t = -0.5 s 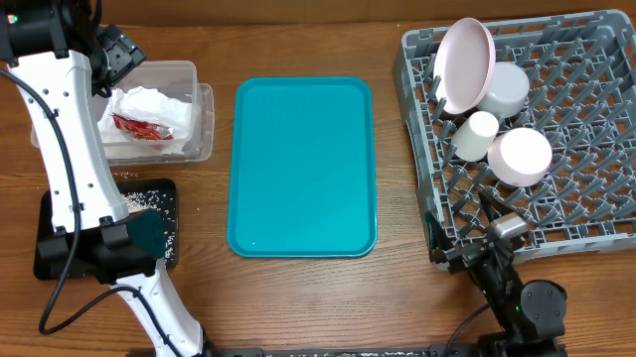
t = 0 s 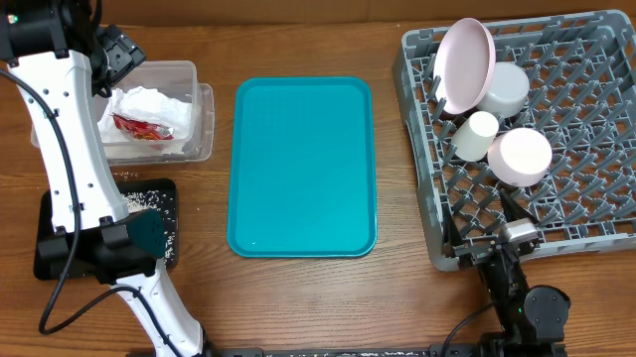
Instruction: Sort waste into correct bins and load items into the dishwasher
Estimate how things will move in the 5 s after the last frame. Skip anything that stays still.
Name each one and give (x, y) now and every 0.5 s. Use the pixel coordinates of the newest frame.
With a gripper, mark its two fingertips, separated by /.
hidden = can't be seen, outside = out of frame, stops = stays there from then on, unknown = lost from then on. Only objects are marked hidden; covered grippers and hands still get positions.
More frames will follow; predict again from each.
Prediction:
robot's left gripper: (83, 106)/(126, 67) (83, 106)/(126, 67) (83, 106)/(126, 67) (83, 106)/(126, 67) (89, 106)/(138, 72) (100, 119)/(153, 90) (149, 156)/(197, 140) (166, 189)/(212, 178) (172, 213)/(218, 204) (178, 223)/(224, 216) (193, 214)/(243, 216)
robot's right gripper: (446, 206)/(500, 191) (460, 202)/(515, 196) stops

